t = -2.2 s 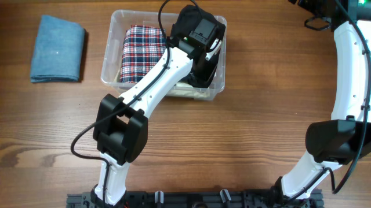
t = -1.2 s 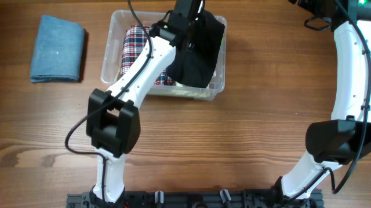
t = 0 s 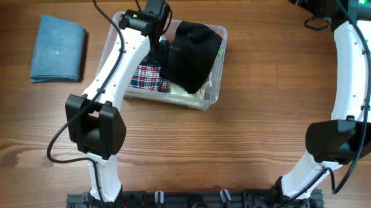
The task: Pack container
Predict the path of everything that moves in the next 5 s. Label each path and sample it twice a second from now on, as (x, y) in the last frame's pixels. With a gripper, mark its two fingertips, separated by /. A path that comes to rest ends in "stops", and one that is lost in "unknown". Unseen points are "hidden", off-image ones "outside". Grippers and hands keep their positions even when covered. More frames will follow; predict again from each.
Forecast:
clear plastic bin: (162, 60) (162, 60) (162, 60) (162, 60) (164, 53) (167, 46) (165, 46) stops
black garment: (191, 56) (191, 55) (190, 53) (190, 52) (192, 45) (194, 39) stops
folded plaid garment: (144, 60) (143, 59) (143, 59) (142, 59) (145, 50) (147, 41) (146, 43) (144, 45) stops
robot's left gripper: (148, 61)/(160, 62) (191, 74)/(203, 77) (192, 53)/(205, 56) (210, 73)/(223, 79) (219, 68)/(222, 68) (218, 63)/(219, 63) (220, 61)/(221, 61) (212, 49)/(228, 47) (175, 23)/(206, 23) (24, 33)/(62, 25) (49, 51)/(79, 49)

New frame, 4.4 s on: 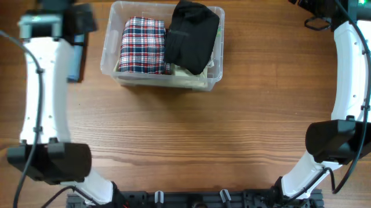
folded blue denim garment: (57, 50) (57, 50) (57, 49) (54, 44) (64, 37) (119, 24) (129, 33) (129, 42) (139, 42) (152, 42) (152, 42)
robot's left gripper: (46, 25)/(84, 20) (46, 50)/(76, 46) (58, 56)/(86, 58) (66, 59)/(67, 59) (51, 39)/(53, 39) (126, 14)/(127, 14) (127, 24)/(129, 24) (134, 34)/(136, 34) (125, 25)/(152, 22) (141, 8)/(162, 11) (142, 27)/(162, 31)

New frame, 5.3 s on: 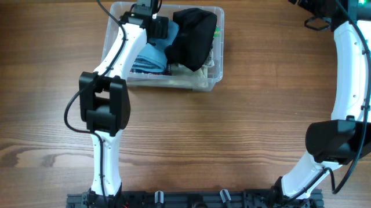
folded blue denim garment: (152, 42) (145, 43) stops
robot's left gripper: (138, 27)/(161, 30) (129, 10)/(162, 16) (153, 22)/(185, 33) (63, 16)/(110, 20) (88, 87)/(124, 91) (97, 106)/(129, 109) (101, 112)/(131, 114) stops
robot's right gripper: outside/(326, 2) outside/(326, 2) outside/(326, 2) outside/(326, 2) outside/(326, 2) outside/(326, 2) outside/(326, 2) outside/(326, 2) outside (281, 27)/(325, 23) (248, 106)/(281, 93)

